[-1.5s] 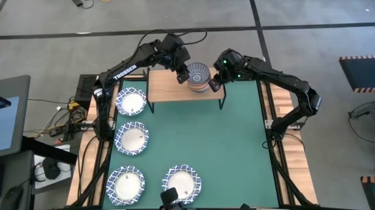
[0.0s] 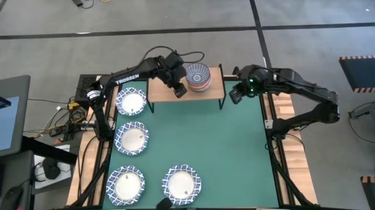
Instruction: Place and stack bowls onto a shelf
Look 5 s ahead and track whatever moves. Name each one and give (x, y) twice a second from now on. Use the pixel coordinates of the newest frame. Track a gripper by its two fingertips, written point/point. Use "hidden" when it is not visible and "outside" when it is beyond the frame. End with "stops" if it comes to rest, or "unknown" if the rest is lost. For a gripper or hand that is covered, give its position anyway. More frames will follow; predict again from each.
blue and white plate: (182, 184) (182, 184) (182, 184) (182, 184) (182, 184) (182, 184) (180, 186) (179, 188) (181, 178) (186, 149) (187, 134)
robot's left gripper: (182, 86)/(184, 90) (191, 84)/(193, 87) (184, 83)/(186, 87) (166, 94)/(169, 98) (160, 134)/(164, 138) (167, 148)/(169, 153) (163, 156)/(164, 162) (160, 160)/(160, 167) (160, 161)/(161, 167) (166, 140)/(168, 145) (175, 114)/(177, 119)
robot's right gripper: (233, 88)/(234, 87) (239, 87)/(240, 86) (236, 87)/(238, 86) (222, 106)/(223, 104) (207, 137)/(207, 134) (197, 158)/(199, 153) (191, 177)/(193, 172) (185, 181)/(186, 180) (186, 172)/(187, 172) (193, 139)/(193, 139) (194, 117)/(194, 117)

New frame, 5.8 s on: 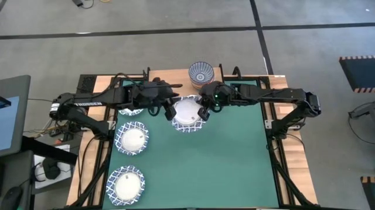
blue and white plate: (188, 114) (183, 109) (173, 97) (164, 78) (167, 81) (169, 83) stops
blue and white plate: (132, 138) (132, 138) (132, 138) (132, 138) (132, 138) (132, 138) (132, 138) (132, 138) (132, 138) (134, 143) (135, 147)
robot's left gripper: (180, 94)/(181, 97) (180, 92)/(181, 95) (169, 82)/(169, 82) (160, 67)/(160, 67) (159, 65)/(162, 68) (152, 65)/(156, 70) (150, 100)/(153, 105) (137, 130)/(139, 136) (131, 145)/(132, 151) (133, 149)/(133, 155) (147, 157)/(146, 160)
robot's right gripper: (197, 102)/(197, 102) (193, 98)/(194, 98) (194, 91)/(196, 87) (200, 87)/(203, 83) (200, 89)/(204, 85) (195, 99)/(198, 96) (186, 127)/(188, 123) (171, 150)/(173, 146) (159, 150)/(163, 148) (161, 150)/(166, 150) (159, 147)/(164, 147)

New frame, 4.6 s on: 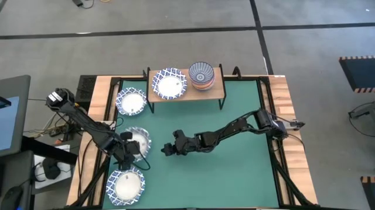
blue and white plate: (134, 144) (135, 148) (134, 148) (133, 148) (146, 148) (146, 149) (146, 149) (151, 153) (151, 154) (154, 128) (174, 72)
robot's left gripper: (134, 151)/(134, 157) (149, 157)/(149, 160) (151, 158)/(151, 160) (147, 149)/(147, 151) (158, 159)/(158, 161) (148, 147)/(148, 148) (154, 152)/(154, 153) (162, 160)/(162, 161) (164, 161)/(164, 162) (153, 133)/(153, 134) (147, 111)/(147, 111)
robot's right gripper: (161, 151)/(166, 151) (159, 144)/(164, 144) (161, 145)/(166, 145) (162, 147)/(167, 147) (162, 147)/(168, 147) (162, 144)/(167, 144) (162, 141)/(167, 141) (164, 148)/(169, 148) (165, 148)/(167, 148) (162, 130)/(162, 130) (191, 72)/(191, 72)

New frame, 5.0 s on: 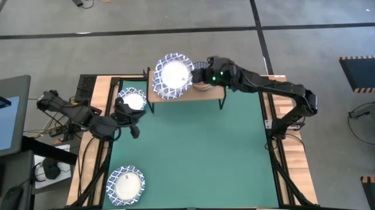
blue and white plate: (175, 72) (171, 73) (168, 81) stops
robot's left gripper: (146, 111)/(146, 111) (153, 111)/(153, 111) (156, 105)/(156, 105) (159, 87)/(159, 87) (172, 77)/(172, 77) (169, 81)/(169, 81) (165, 73)/(165, 73) (136, 75)/(140, 76) (125, 85)/(133, 86) (126, 86)/(134, 85) (131, 91)/(136, 86)
robot's right gripper: (191, 73)/(191, 73) (186, 70)/(186, 70) (184, 65)/(186, 65) (191, 60)/(194, 59) (209, 71)/(212, 68) (212, 67)/(216, 64) (214, 64)/(219, 61) (213, 70)/(217, 67) (212, 69)/(216, 67) (210, 75)/(214, 73) (210, 76)/(214, 73)

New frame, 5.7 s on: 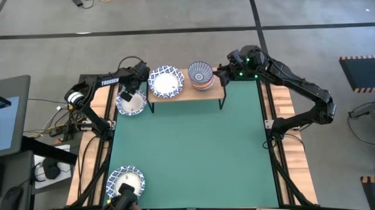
blue and white plate: (131, 101) (131, 101) (129, 83) (144, 60) (159, 63) (164, 73) (169, 79) (169, 80) (163, 78) stops
robot's left gripper: (134, 89)/(135, 87) (135, 91)/(135, 90) (127, 73)/(127, 73) (145, 49)/(145, 49) (160, 76)/(160, 76) (164, 88)/(164, 88) (162, 85)/(160, 91) (178, 81)/(177, 87) (174, 87)/(173, 91) (165, 89)/(165, 92) (149, 130)/(148, 134)
robot's right gripper: (213, 73)/(217, 70) (214, 71)/(218, 68) (214, 71)/(218, 68) (211, 70)/(214, 67) (209, 74)/(213, 71) (209, 75)/(213, 72) (208, 79)/(211, 76) (208, 77)/(212, 75) (208, 78)/(212, 75) (207, 78)/(211, 76) (190, 104)/(193, 100)

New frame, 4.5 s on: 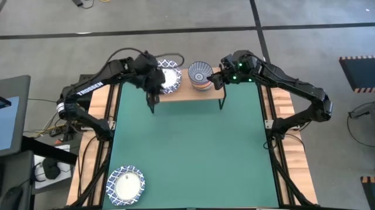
blue and white plate: (125, 185) (125, 185) (125, 185) (125, 185) (126, 185) (134, 179) (153, 162) (152, 152) (164, 93) (169, 63) (168, 61)
robot's left gripper: (165, 89)/(165, 92) (149, 130)/(148, 134) (138, 157)/(137, 161) (129, 166)/(127, 170) (132, 165)/(130, 168) (138, 163)/(138, 163) (153, 150)/(153, 150) (154, 143)/(154, 145) (139, 92)/(142, 99) (133, 73)/(138, 78) (143, 64)/(148, 69)
robot's right gripper: (207, 78)/(211, 76) (190, 104)/(193, 100) (167, 143)/(169, 138) (159, 158)/(163, 156) (163, 166)/(167, 165) (163, 166)/(167, 164) (159, 161)/(164, 158) (163, 149)/(163, 149) (178, 90)/(178, 90) (187, 56)/(187, 56) (180, 55)/(180, 55)

